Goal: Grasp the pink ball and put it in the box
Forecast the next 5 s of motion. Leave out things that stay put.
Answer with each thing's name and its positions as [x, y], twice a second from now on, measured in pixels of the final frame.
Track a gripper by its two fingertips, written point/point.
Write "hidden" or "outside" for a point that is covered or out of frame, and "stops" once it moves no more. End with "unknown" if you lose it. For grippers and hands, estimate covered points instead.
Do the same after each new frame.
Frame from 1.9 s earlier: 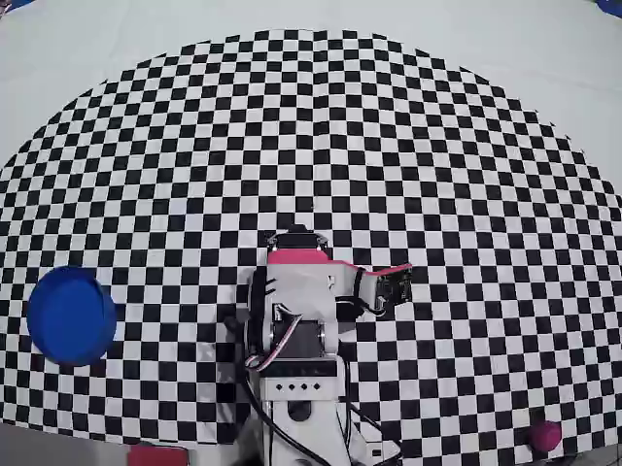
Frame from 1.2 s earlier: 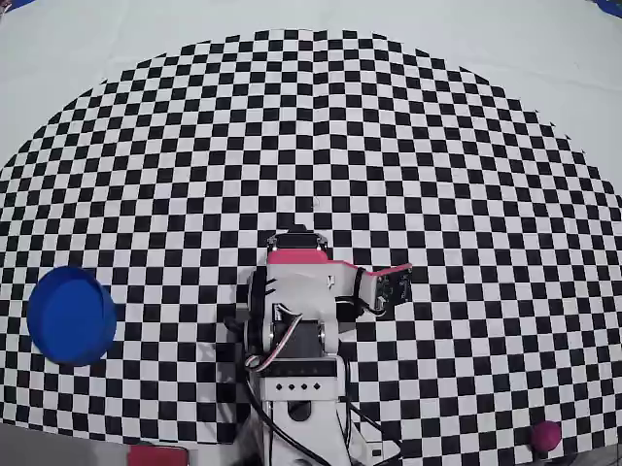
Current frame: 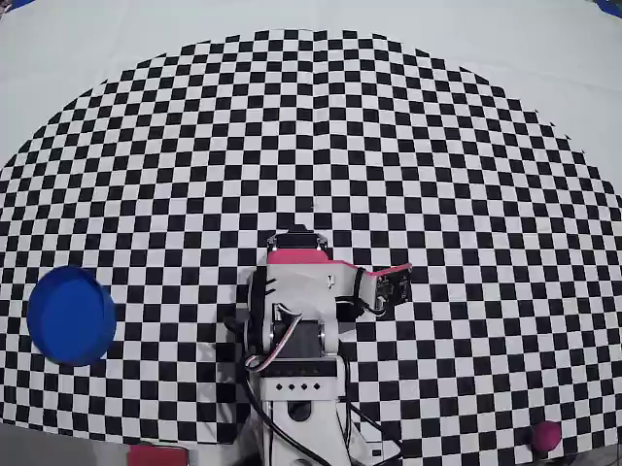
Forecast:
gripper: [303, 206]/[303, 205] [303, 206]/[303, 205] [301, 206]/[301, 205] [297, 206]/[297, 206] [299, 162]/[295, 150] [312, 153]/[283, 141] [316, 134]/[281, 132] [343, 134]/[307, 131] [383, 136]/[348, 129] [433, 149]/[399, 136] [482, 172]/[451, 152]

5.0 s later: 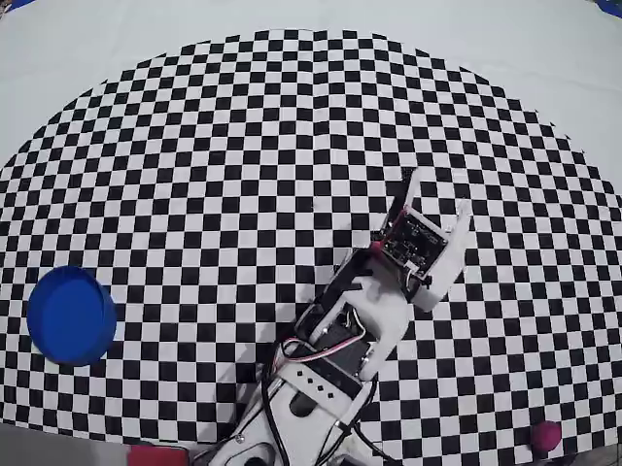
gripper: [482, 172]/[451, 152] [530, 213]/[504, 187] [561, 249]/[538, 219] [587, 302]/[572, 267] [597, 335]/[583, 288] [603, 374]/[596, 326] [603, 406]/[603, 357] [602, 418]/[605, 370] [601, 425]/[605, 377] [599, 430]/[603, 384] [593, 433]/[597, 389]

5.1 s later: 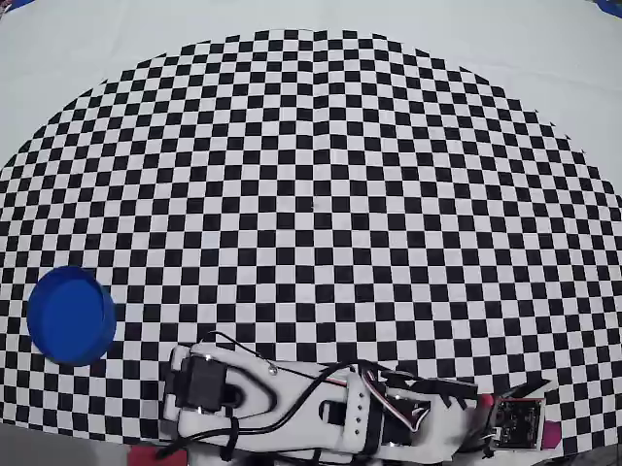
gripper: [590, 434]/[595, 390] [583, 437]/[587, 395] [589, 436]/[593, 395] [594, 440]/[599, 400] [591, 442]/[596, 403] [589, 444]/[594, 406] [593, 446]/[598, 408] [594, 448]/[600, 411] [596, 448]/[602, 412] [594, 449]/[599, 413] [598, 448]/[604, 414]

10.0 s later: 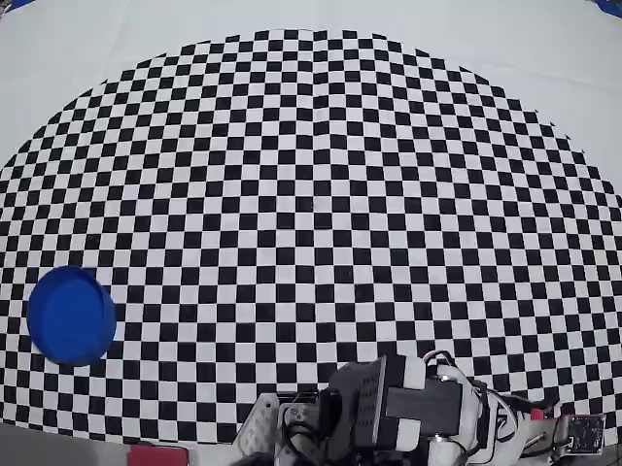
gripper: [595, 443]/[599, 409] [595, 443]/[597, 428] [597, 443]/[600, 428] [619, 436]/[620, 420] outside outside outside outside outside/[614, 254] [586, 221]/[574, 206] [530, 164]/[514, 152]

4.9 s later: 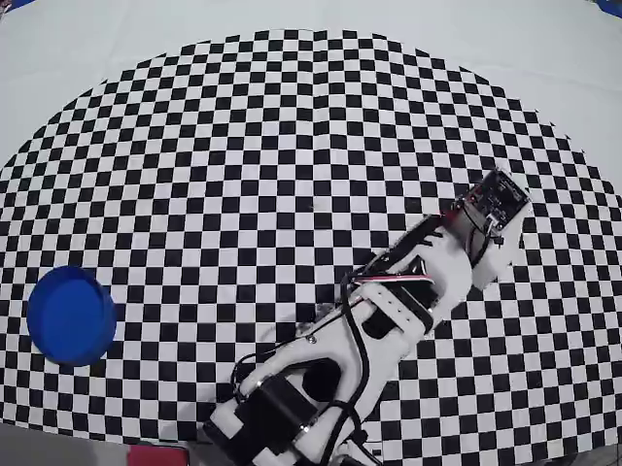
gripper: [540, 170]/[525, 157] [494, 136]/[477, 126] [453, 114]/[434, 107] [391, 94]/[372, 90] [322, 85]/[303, 85] [253, 86]/[234, 90] [197, 102]/[178, 109] [145, 124]/[127, 135] [98, 155]/[83, 168] [65, 190]/[53, 205] [47, 225]/[37, 242]

